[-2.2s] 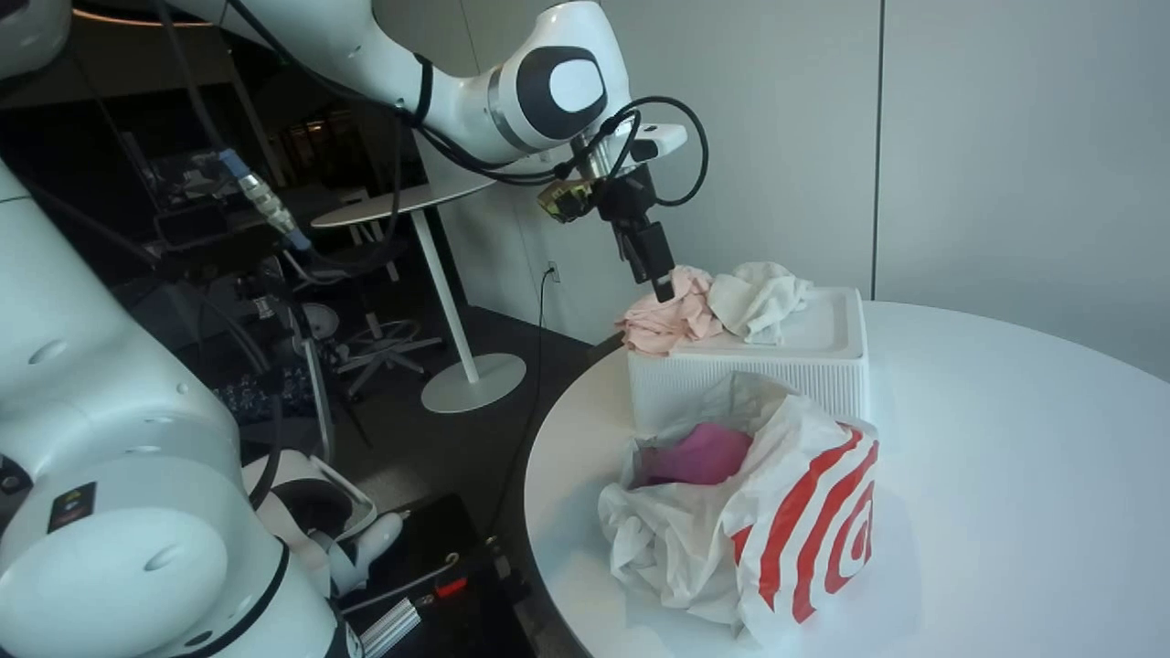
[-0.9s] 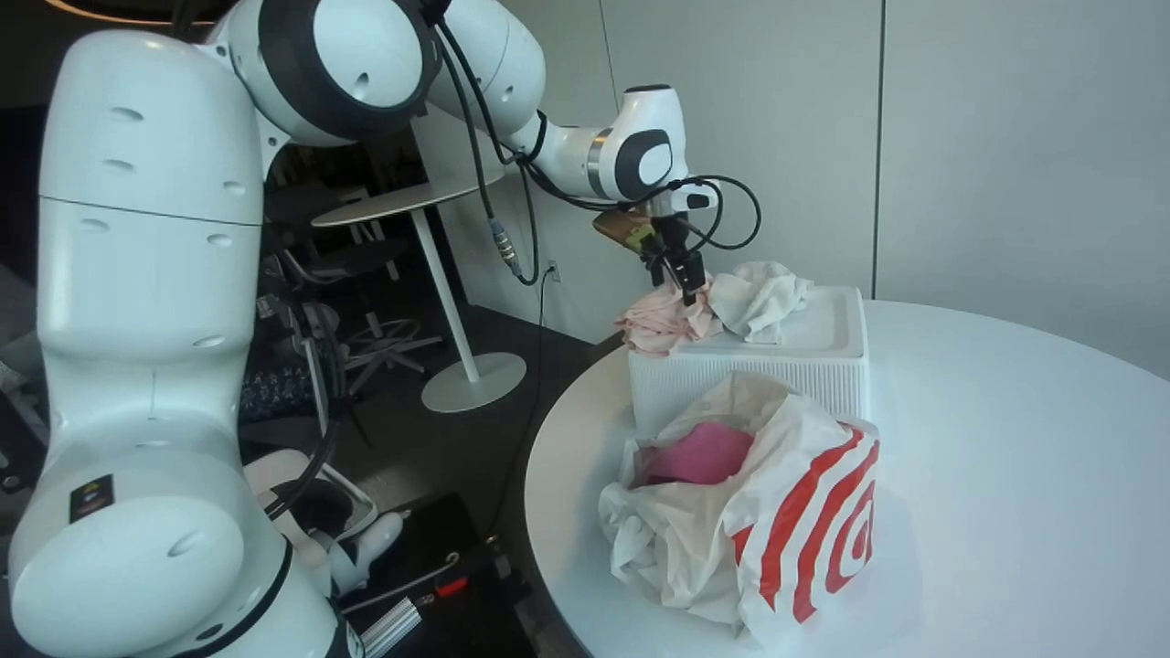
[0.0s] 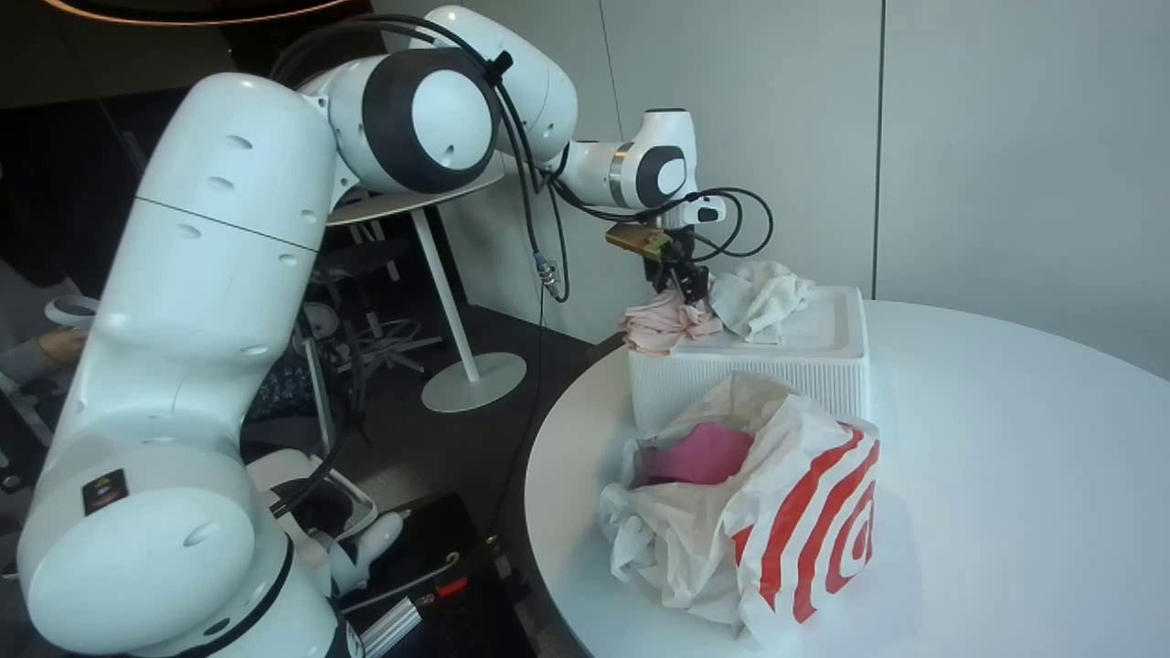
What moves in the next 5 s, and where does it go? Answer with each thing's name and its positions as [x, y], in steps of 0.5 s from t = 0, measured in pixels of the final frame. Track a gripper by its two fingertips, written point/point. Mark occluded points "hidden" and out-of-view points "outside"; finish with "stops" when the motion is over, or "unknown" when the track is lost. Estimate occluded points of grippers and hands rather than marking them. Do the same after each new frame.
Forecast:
pale pink cloth: [673, 316] [678, 311] [695, 289] [695, 270] [695, 251] [693, 237] [673, 290] [664, 340] [684, 394] [701, 442] [705, 463]
gripper: [690, 317]/[665, 306] [685, 306]/[678, 302] [706, 265]/[701, 261] [704, 190]/[698, 186] [681, 157]/[677, 153] [670, 200]/[669, 193] [651, 262]/[654, 254] [620, 310]/[625, 301] [652, 372]/[658, 363] [714, 440]/[721, 431] [759, 516]/[766, 507]

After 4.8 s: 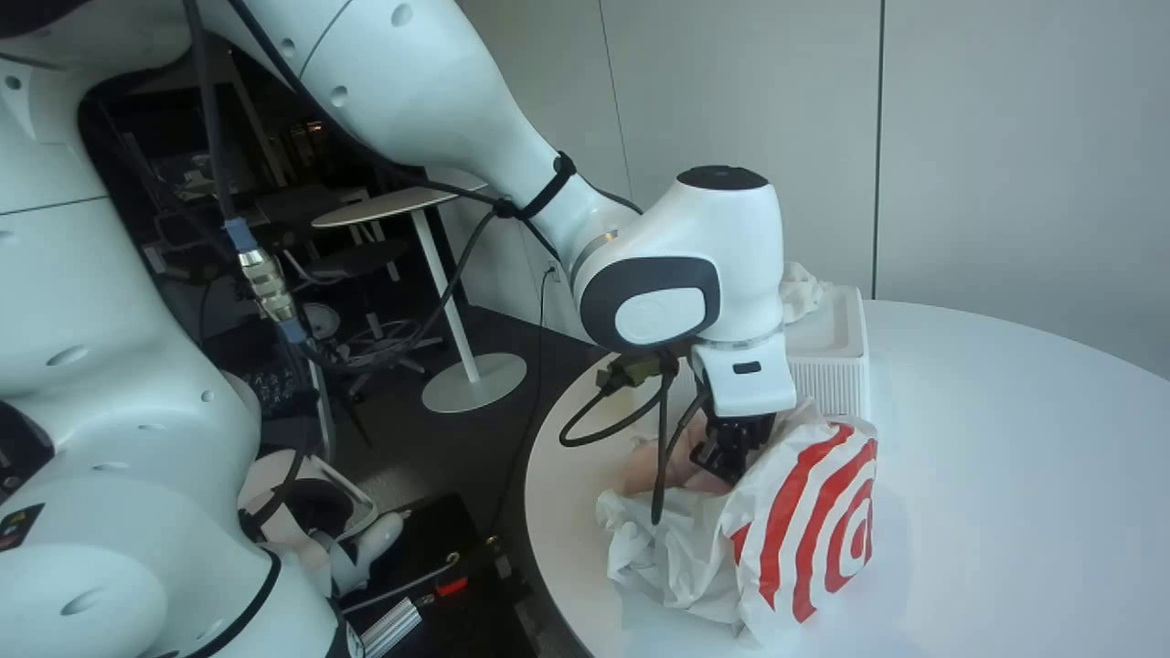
pale pink cloth: [695, 461] [720, 467] stops
white cloth: [770, 302] hidden hidden [770, 302] [770, 302] [770, 302] [771, 302] [773, 302] [773, 306] [778, 295] [784, 277]
gripper: [736, 489]/[743, 480] [783, 531]/[790, 523] [783, 523]/[803, 498] [780, 448]/[809, 410] [767, 327]/[778, 291] [787, 248]/[777, 219] [815, 268]/[790, 245] [811, 308]/[779, 287] [798, 325]/[768, 309] [784, 308]/[773, 303] [779, 272]/[774, 270]

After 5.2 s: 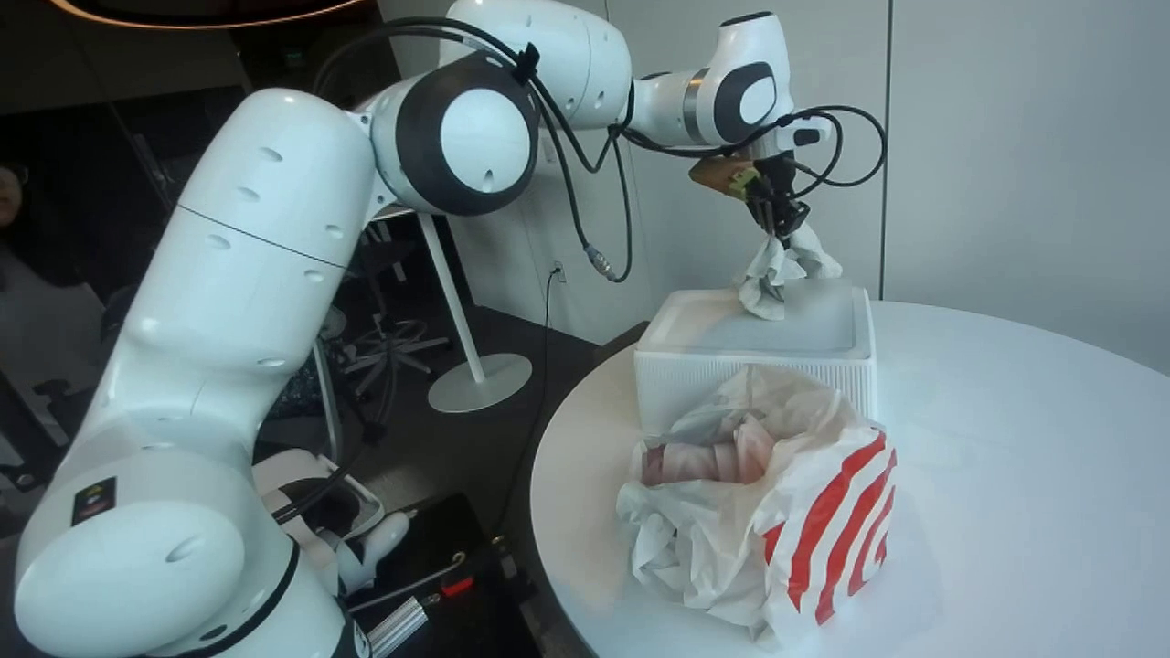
white cloth: [786, 271] [788, 240] [760, 226] [734, 267] [711, 328] [688, 388] [713, 425] [741, 445] [766, 460] [792, 476] [793, 477]
white plastic bag with red target logo: [762, 504] [762, 504] [762, 504] [762, 504] [762, 504] [762, 504] [762, 507] [787, 510] [820, 512] [853, 514] [856, 514]
gripper: [778, 251]/[774, 249] [772, 199]/[768, 197] [743, 164]/[742, 161] [676, 207]/[678, 203] [633, 277]/[637, 272] [665, 337]/[669, 332] [707, 398]/[710, 392] [743, 499]/[746, 494] [798, 534]/[804, 527] [820, 512]/[842, 485] [788, 376]/[800, 346]

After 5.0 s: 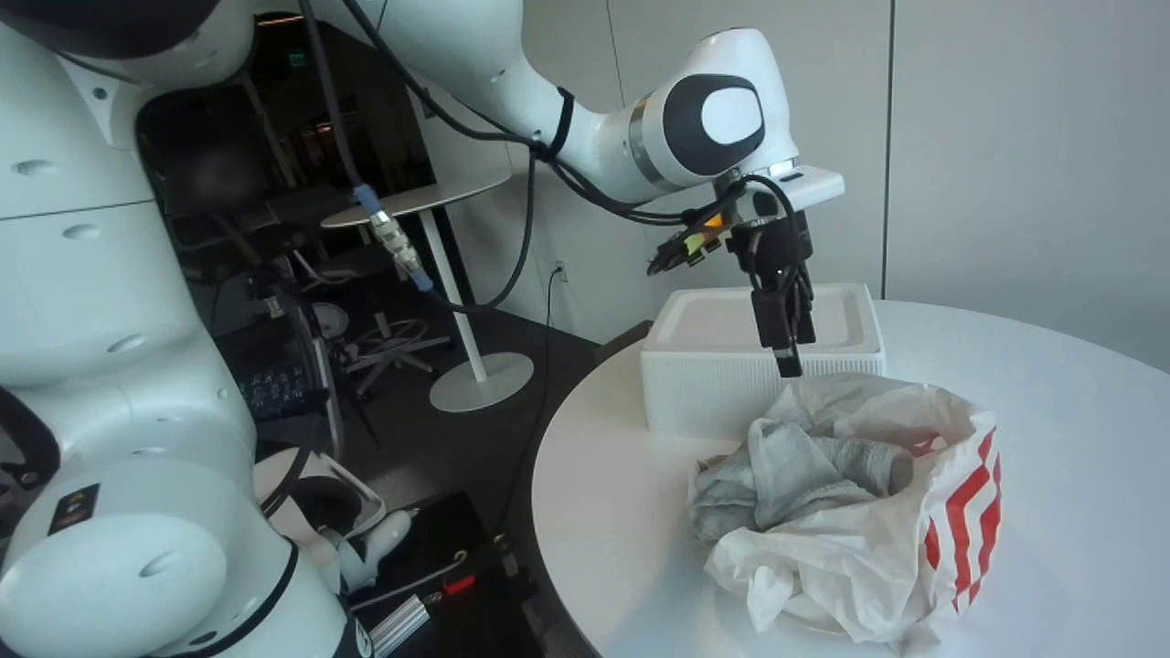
gripper: [788, 376]/[800, 346] [732, 375]/[722, 344] [714, 396]/[695, 363] [707, 424]/[690, 390] [710, 469]/[691, 431] [715, 483]/[694, 444] [698, 477]/[676, 440] [709, 490]/[689, 450] [713, 499]/[700, 469] [710, 493]/[708, 488] [703, 453]/[702, 452]

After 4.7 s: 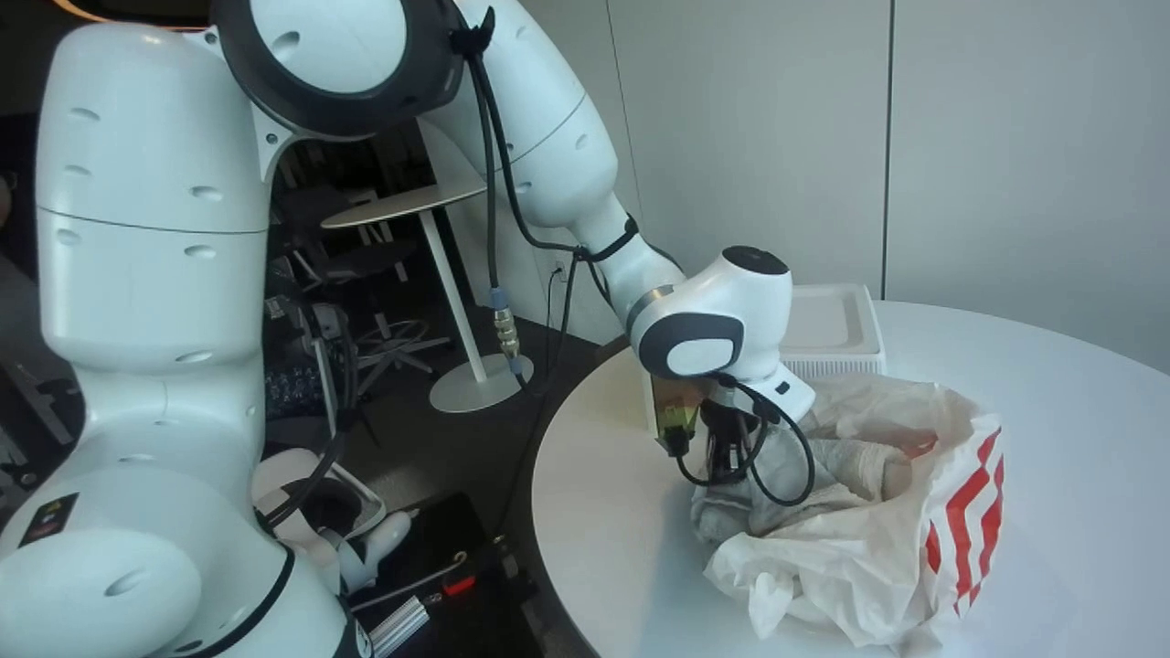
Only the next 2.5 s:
pale pink cloth: hidden hidden hidden [839, 481] [815, 462] [815, 462]
white cloth: [797, 481] [785, 479] [772, 478] [748, 472] [725, 466] [724, 466]
white plastic bag with red target logo: [859, 514] [839, 501] [818, 489] [794, 480] [777, 477] [775, 475]
gripper: [709, 483]/[709, 482] [694, 417]/[693, 416] [673, 351]/[673, 351] [658, 386]/[658, 385] [650, 424]/[647, 419] [643, 412]/[624, 385]

